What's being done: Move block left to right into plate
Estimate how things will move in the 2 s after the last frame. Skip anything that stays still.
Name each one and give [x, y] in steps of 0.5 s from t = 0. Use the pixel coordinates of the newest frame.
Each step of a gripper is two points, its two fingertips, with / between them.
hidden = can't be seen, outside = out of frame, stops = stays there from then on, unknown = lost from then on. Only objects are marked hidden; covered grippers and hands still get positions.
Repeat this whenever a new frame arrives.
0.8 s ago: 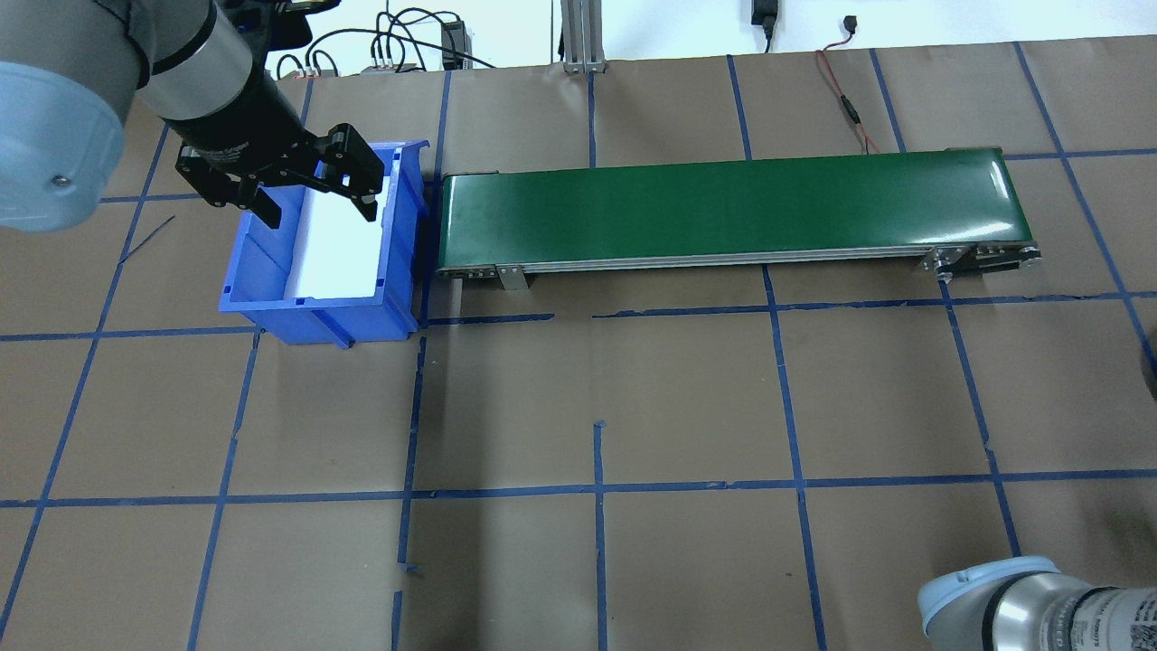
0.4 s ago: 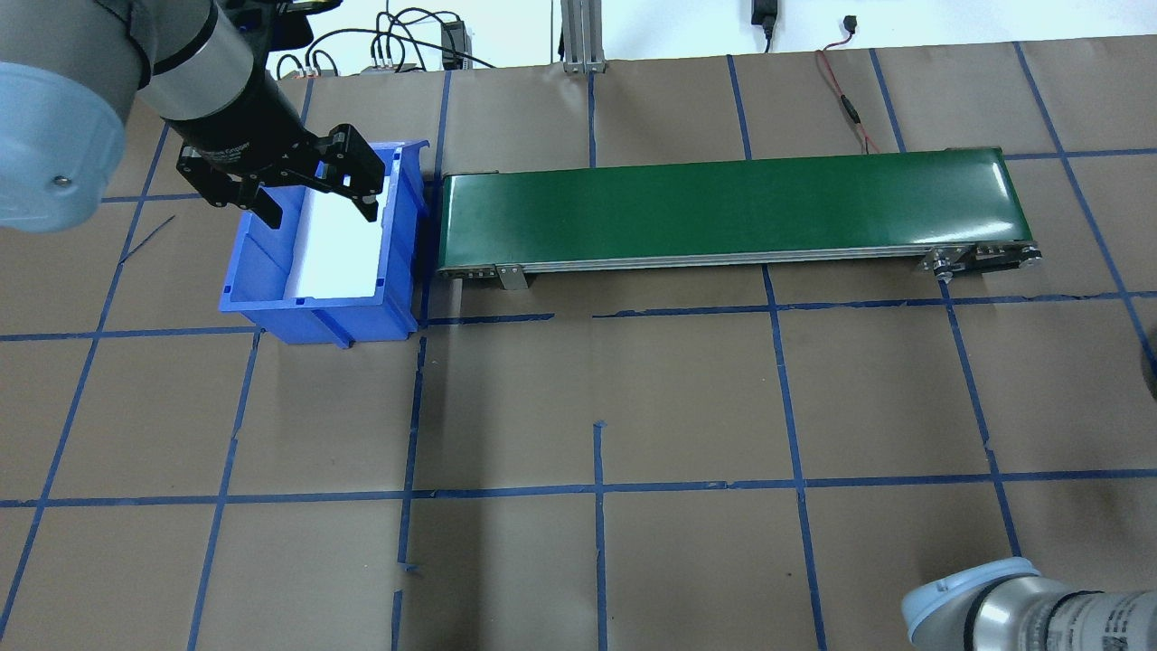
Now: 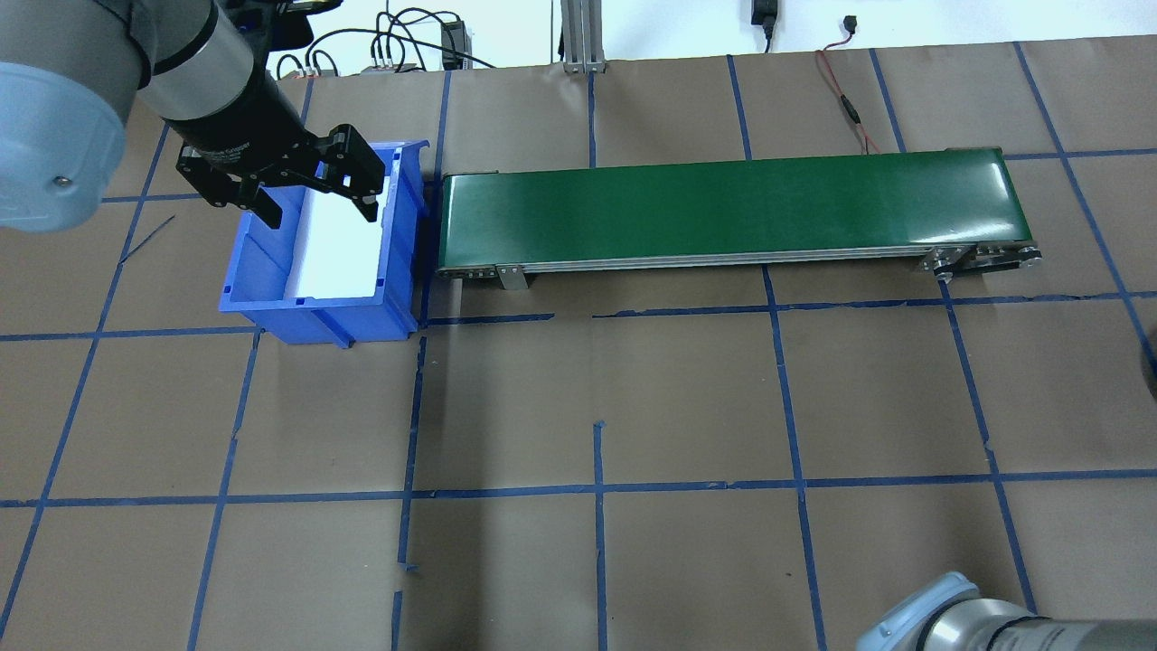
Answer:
robot's right gripper: outside outside [905, 180]/[1022, 172] [760, 231]/[864, 221] [792, 247]/[894, 239]

